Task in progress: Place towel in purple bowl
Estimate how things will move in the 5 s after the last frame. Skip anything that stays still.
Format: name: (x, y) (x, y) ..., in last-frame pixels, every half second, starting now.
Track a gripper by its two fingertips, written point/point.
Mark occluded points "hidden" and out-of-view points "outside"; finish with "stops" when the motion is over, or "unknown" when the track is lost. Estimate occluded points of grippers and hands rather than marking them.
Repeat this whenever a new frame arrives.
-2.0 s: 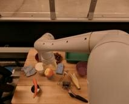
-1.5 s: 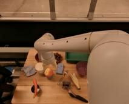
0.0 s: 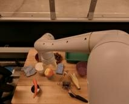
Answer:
robot's right gripper: (46, 68)/(58, 67) (50, 69)/(63, 69) (47, 67)/(60, 67) (36, 66)/(49, 63) (26, 69)/(38, 64) (26, 69)/(38, 63) (19, 69)/(30, 62) (24, 71)/(33, 64) (28, 72)/(37, 65) (26, 73)/(35, 67) (28, 74)/(32, 71)

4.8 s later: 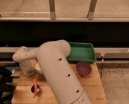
blue-gray towel: (29, 71) (29, 70) (28, 70) (34, 64) (43, 57) (50, 52) (52, 52) (59, 53) (73, 56) (80, 61) (81, 62)
robot's right gripper: (27, 74)/(33, 69) (30, 73)/(30, 72) (29, 70)/(30, 70) (30, 59)/(31, 58) (41, 51)/(41, 50) (52, 52)/(53, 52) (53, 52)/(54, 52) (58, 52)/(59, 52) (73, 54)/(74, 54) (81, 59)/(82, 59) (81, 60)/(82, 60)

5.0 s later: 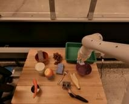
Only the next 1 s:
blue-gray towel: (81, 62) (83, 66) (85, 69)
robot's right gripper: (81, 60)/(82, 60) (84, 65)/(88, 67) (82, 66)/(93, 71)

